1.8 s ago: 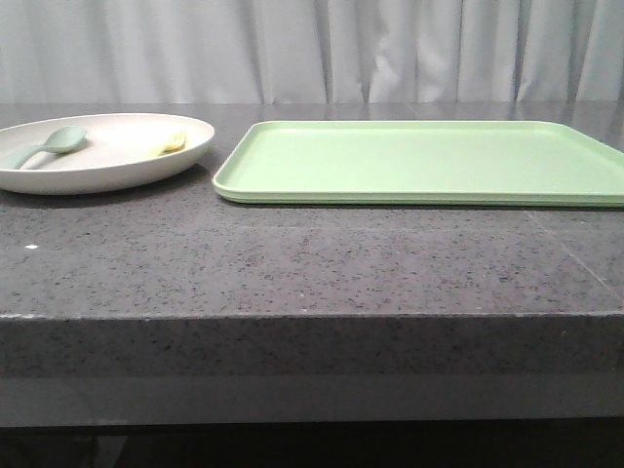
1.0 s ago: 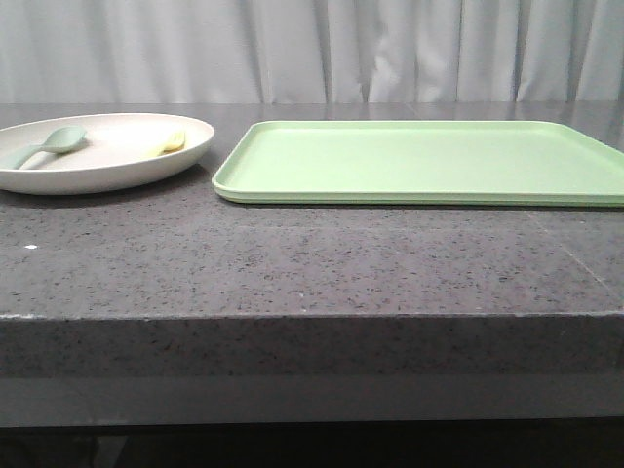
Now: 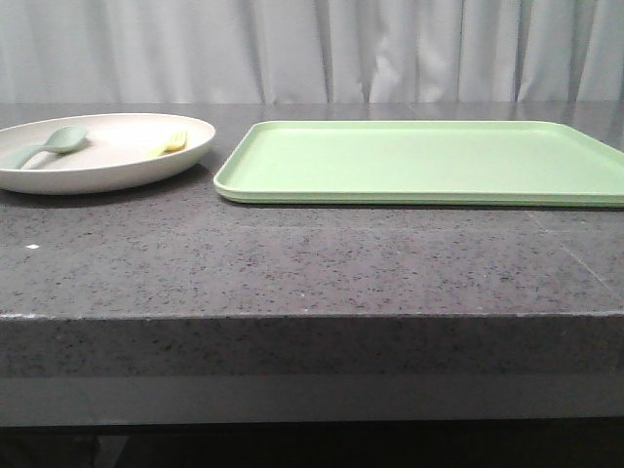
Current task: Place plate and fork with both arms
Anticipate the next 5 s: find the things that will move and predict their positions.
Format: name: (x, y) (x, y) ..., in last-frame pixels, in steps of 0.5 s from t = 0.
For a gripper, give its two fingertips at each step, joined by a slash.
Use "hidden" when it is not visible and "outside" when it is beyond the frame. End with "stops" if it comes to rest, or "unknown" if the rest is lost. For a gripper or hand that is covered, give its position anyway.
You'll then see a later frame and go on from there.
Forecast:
cream round plate: (100, 153) (100, 153) (100, 153) (100, 153) (100, 153) (100, 153) (100, 153) (100, 153) (100, 153) (100, 153) (104, 141)
pale green spoon: (44, 147) (44, 147) (44, 147) (44, 147) (44, 147) (44, 147) (44, 147) (44, 147) (44, 147) (44, 147) (49, 134)
robot's left gripper: outside outside outside outside outside outside outside outside outside/(5, 136) outside outside

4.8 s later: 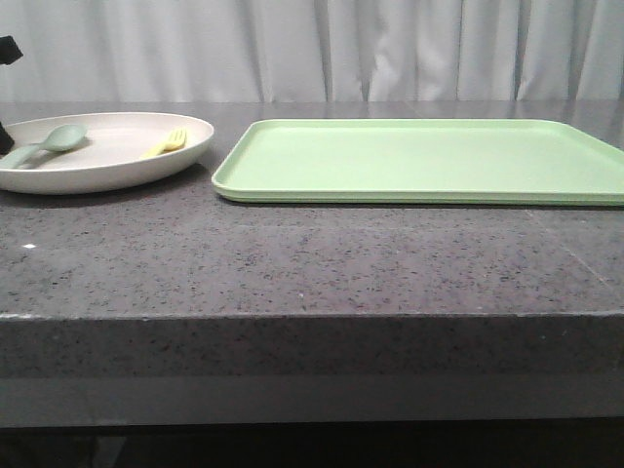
cream round plate: (100, 153) (110, 118) (120, 84) (221, 83) (325, 82) (401, 105) (418, 144) stops
yellow plastic fork: (165, 145) (178, 115) (192, 86) (286, 83) (383, 81) (452, 104) (466, 144) stops
pale green spoon: (44, 147) (58, 111) (72, 74) (166, 74) (262, 75) (332, 98) (348, 135) (352, 137) stops
robot's left gripper: outside outside (13, 70)/(15, 69) (122, 51)/(124, 50) (222, 46)/(224, 45) (301, 108)/(303, 107) (301, 134)/(305, 133) (288, 127)/(320, 111) outside outside outside

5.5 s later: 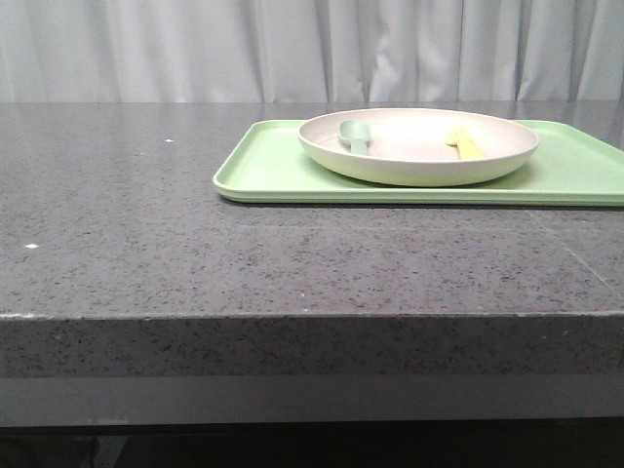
yellow plastic fork: (466, 144) (466, 144) (466, 144) (466, 144) (466, 144) (466, 144) (466, 144) (468, 145) (471, 145) (508, 121) (586, 74)
robot's right gripper: outside outside outside (490, 27)/(552, 32) (454, 70)/(510, 72) (450, 104)/(493, 107) (447, 133)/(484, 135) (462, 136)/(488, 138) (467, 136)/(483, 137) (487, 109)/(503, 110) (590, 66)/(607, 67)

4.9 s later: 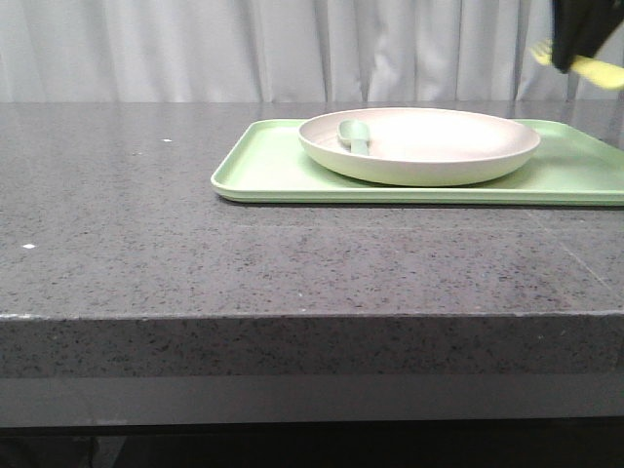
yellow plastic fork: (582, 66) (598, 103) (595, 126) (590, 149) (588, 163) stops
robot's right gripper: (567, 56)/(585, 57) (597, 96)/(614, 97) (582, 140)/(591, 141) (566, 142)/(602, 146) (569, 100)/(610, 104) outside outside outside stops

